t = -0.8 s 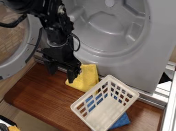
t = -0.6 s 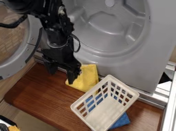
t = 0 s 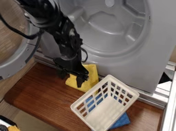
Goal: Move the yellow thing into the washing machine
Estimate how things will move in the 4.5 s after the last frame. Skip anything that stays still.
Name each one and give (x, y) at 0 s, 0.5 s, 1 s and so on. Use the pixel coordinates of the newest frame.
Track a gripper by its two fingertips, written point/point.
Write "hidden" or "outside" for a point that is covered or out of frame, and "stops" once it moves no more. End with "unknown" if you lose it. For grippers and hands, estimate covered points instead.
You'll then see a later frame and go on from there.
yellow cloth: (84, 78) (85, 79) (85, 79) (86, 77) (89, 64) (92, 50) (100, 41) (102, 44) (102, 45) (101, 46)
black robot gripper: (62, 78)/(79, 87) (70, 85)/(84, 92) (75, 86)/(82, 90) (77, 85)/(80, 86) (81, 68)/(83, 70) (85, 51)/(87, 53) (92, 40)/(95, 42) (96, 44)/(100, 46) (91, 42)/(102, 49) (84, 40)/(99, 50)

